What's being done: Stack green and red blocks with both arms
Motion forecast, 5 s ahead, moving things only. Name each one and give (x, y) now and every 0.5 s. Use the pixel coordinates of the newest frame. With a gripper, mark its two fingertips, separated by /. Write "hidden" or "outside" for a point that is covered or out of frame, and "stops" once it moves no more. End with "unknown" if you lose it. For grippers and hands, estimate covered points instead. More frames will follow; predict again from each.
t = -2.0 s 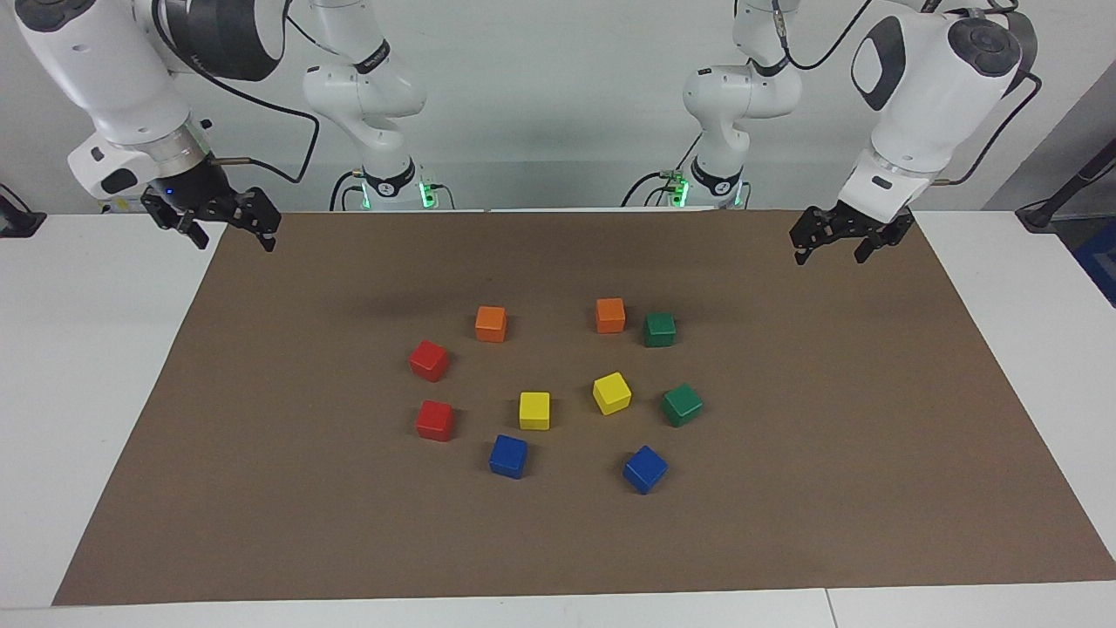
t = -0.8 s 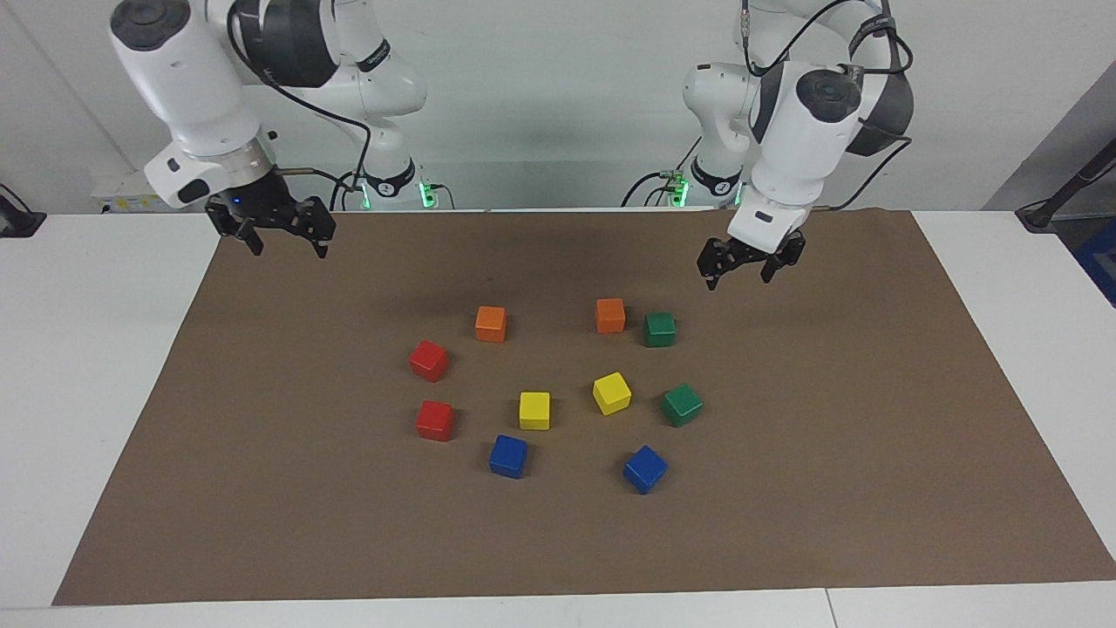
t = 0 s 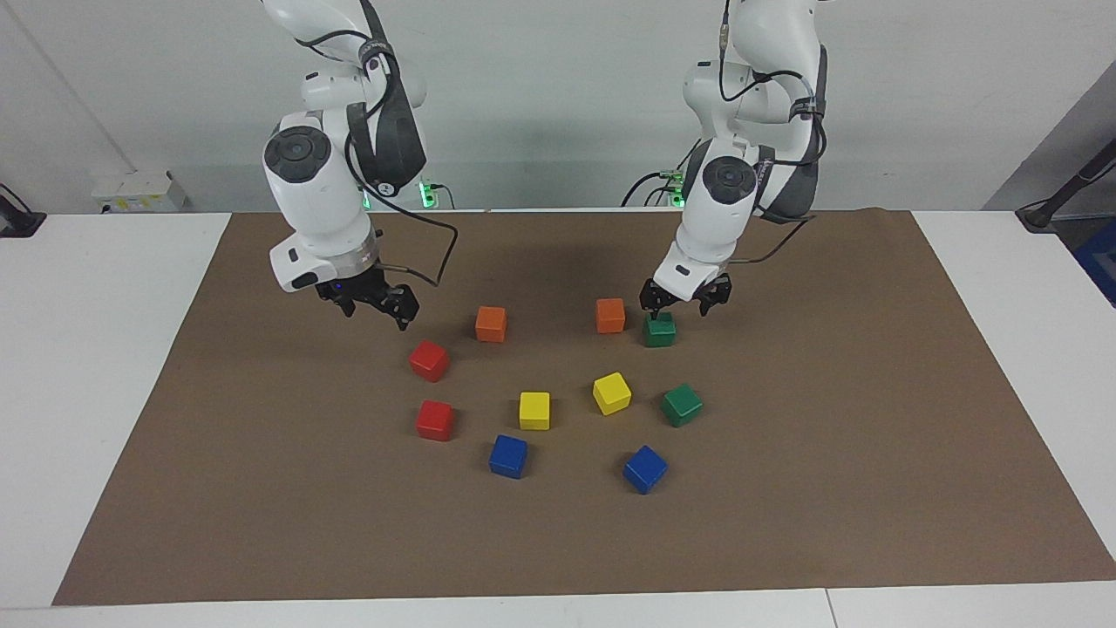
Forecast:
red cube: (429, 359) (429, 359) (429, 359) (429, 359) (429, 359) (429, 359) (429, 359) (427, 359) (370, 359) (294, 364) (283, 369)
green cube: (659, 330) (659, 330) (659, 330) (659, 330) (663, 328) (762, 330) (802, 338) (822, 348) (828, 355) (825, 355) (819, 354)
robot's left gripper: (655, 317)/(701, 313) (646, 331)/(690, 327) (639, 333)/(682, 328) (641, 333)/(680, 328) (657, 328)/(682, 324) (746, 331)/(772, 329) (787, 337)/(813, 335) (809, 347)/(835, 344) (813, 352)/(840, 350) (810, 355)/(836, 352) (806, 355)/(831, 352)
robot's right gripper: (352, 313)/(402, 326) (372, 330)/(419, 344) (405, 342)/(449, 358) (403, 349)/(446, 365) (404, 350)/(446, 366) (403, 354)/(443, 371) (405, 352)/(446, 368) (416, 357)/(439, 366) (372, 353)/(400, 359) (270, 361)/(300, 362) (273, 373)/(302, 373)

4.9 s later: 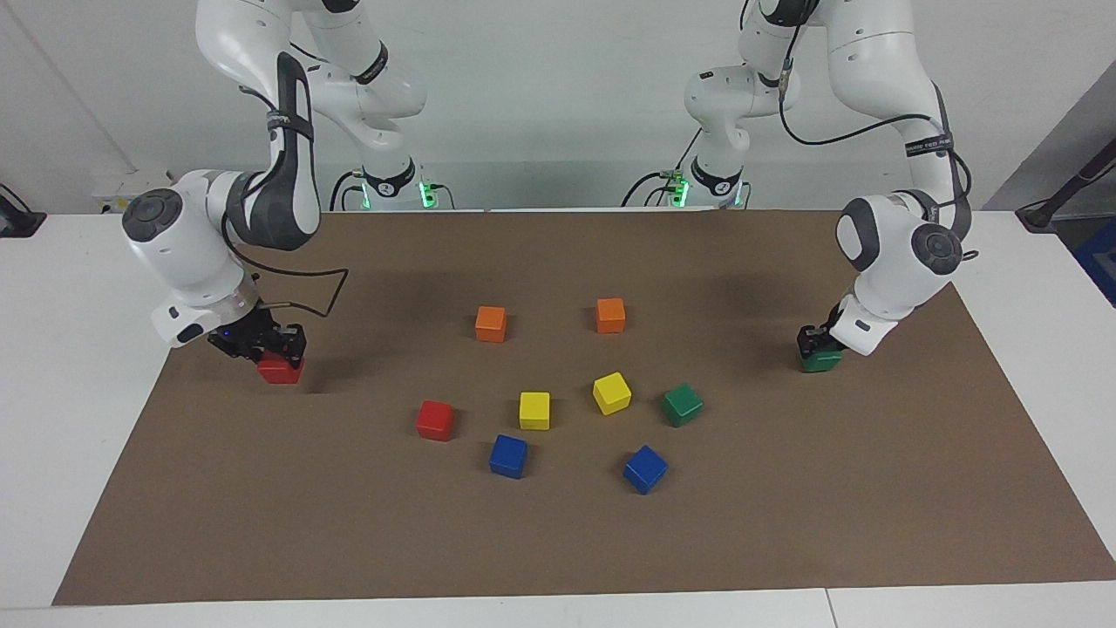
red cube: (279, 366) (293, 377) (298, 375) stops
red cube: (436, 420) (436, 420) (436, 420) (436, 420) (436, 420) (436, 420) (436, 420) (436, 420) (436, 420) (435, 414) (345, 373)
green cube: (682, 405) (682, 405) (682, 405) (682, 405) (682, 405) (682, 405) (682, 405) (688, 396) (707, 381) (775, 358) (819, 348)
robot's left gripper: (806, 355)/(831, 352) (803, 356)/(830, 353) (808, 356)/(852, 350) (724, 374)/(766, 357) (686, 412)/(726, 389) (667, 417)/(708, 398) (664, 418)/(703, 399) (674, 403)/(697, 392) (716, 373)/(741, 362) (782, 353)/(809, 346) (808, 351)/(836, 349)
robot's right gripper: (270, 370)/(299, 370) (278, 377)/(307, 376) (287, 376)/(315, 374) (274, 374)/(322, 370) (290, 368)/(346, 366) (360, 385)/(415, 393) (385, 423)/(438, 432) (405, 432)/(455, 441) (411, 432)/(457, 441) (423, 425)/(451, 430) (306, 371)/(339, 373)

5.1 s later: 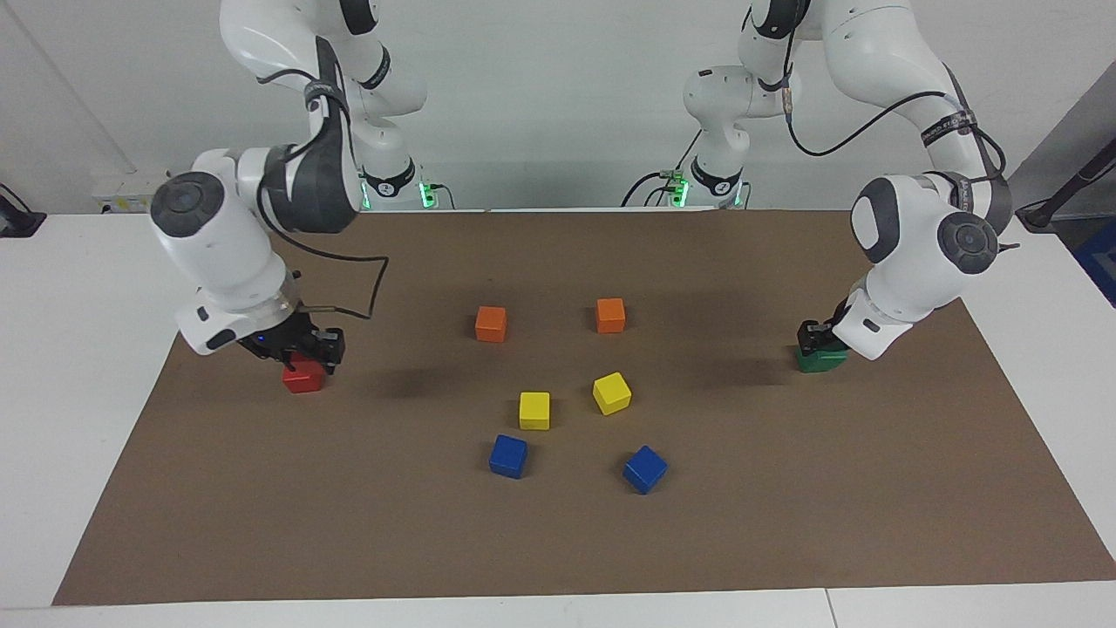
red cube: (309, 358) (283, 355) (283, 358) (288, 359) stops
green cube: (827, 347) (853, 343) (845, 340) (838, 340) (835, 340) stops
robot's left gripper: (806, 349)/(834, 349) (835, 342)/(862, 342) (828, 343)/(854, 340) (822, 343)/(847, 341) (819, 343)/(845, 340) (814, 343)/(841, 340) (809, 341)/(855, 337) (837, 308)/(888, 304) (852, 267)/(906, 263) (840, 263)/(895, 261) (839, 259)/(894, 257)
robot's right gripper: (273, 357)/(307, 359) (267, 366)/(298, 367) (271, 369)/(301, 370) (276, 375)/(306, 376) (278, 374)/(308, 374) (280, 372)/(310, 373) (275, 372)/(304, 372) (275, 372)/(304, 372) (268, 370)/(314, 370) (260, 370)/(312, 370) (239, 288)/(301, 287)

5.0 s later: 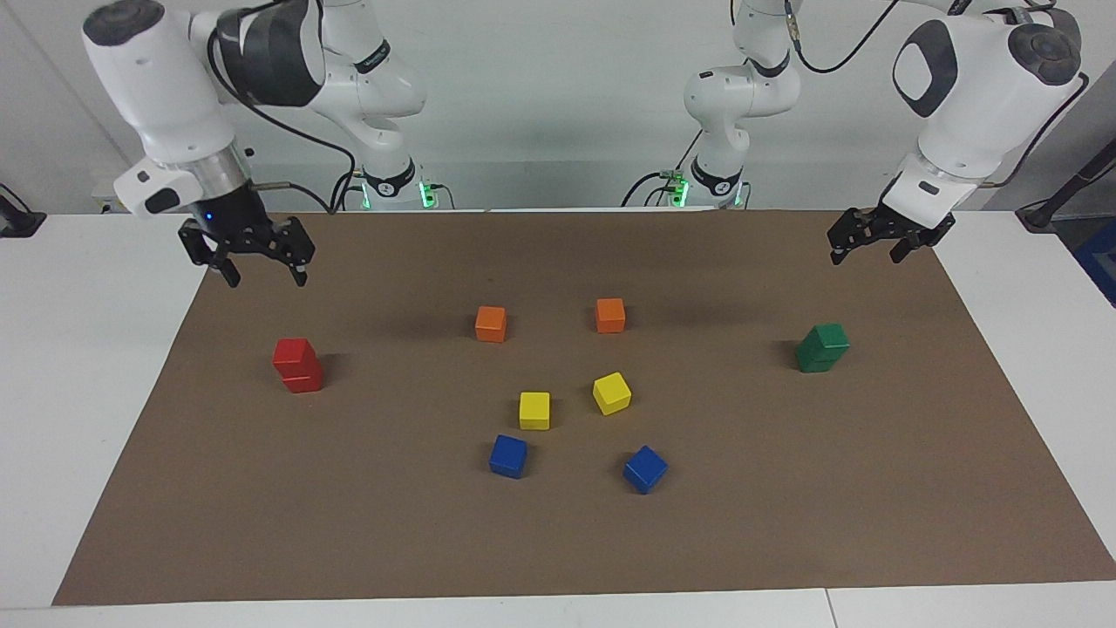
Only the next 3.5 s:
robot's left gripper: (839, 259)/(894, 257) (839, 257)/(895, 255) (810, 254)/(868, 255) (810, 254)/(868, 255) (816, 254)/(874, 254) stops
robot's right gripper: (239, 288)/(301, 287) (222, 235)/(287, 234) (218, 230)/(283, 230) (219, 230)/(284, 230) (222, 240)/(285, 241) (206, 239)/(269, 243) stops

